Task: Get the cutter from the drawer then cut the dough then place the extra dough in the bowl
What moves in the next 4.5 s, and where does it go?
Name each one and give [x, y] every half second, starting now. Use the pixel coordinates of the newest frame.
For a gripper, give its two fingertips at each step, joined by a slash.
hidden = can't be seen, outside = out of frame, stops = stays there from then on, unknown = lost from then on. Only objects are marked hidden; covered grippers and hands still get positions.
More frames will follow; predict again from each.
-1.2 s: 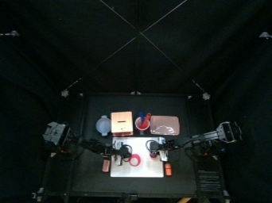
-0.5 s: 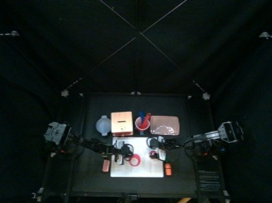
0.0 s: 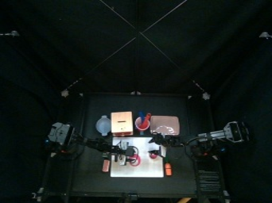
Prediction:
pink dough ring: [135, 160] [135, 160] [135, 160] [135, 161] [134, 157] [126, 144] [111, 127] [104, 124] stops
left gripper: [133, 162]/[134, 153] [134, 161]/[136, 155] [135, 161]/[136, 157] [135, 161]/[136, 159] [133, 157]/[134, 155] [124, 143]/[125, 141] [109, 126]/[108, 124] [103, 124]/[102, 122] [105, 125]/[104, 122] [105, 125]/[103, 121]

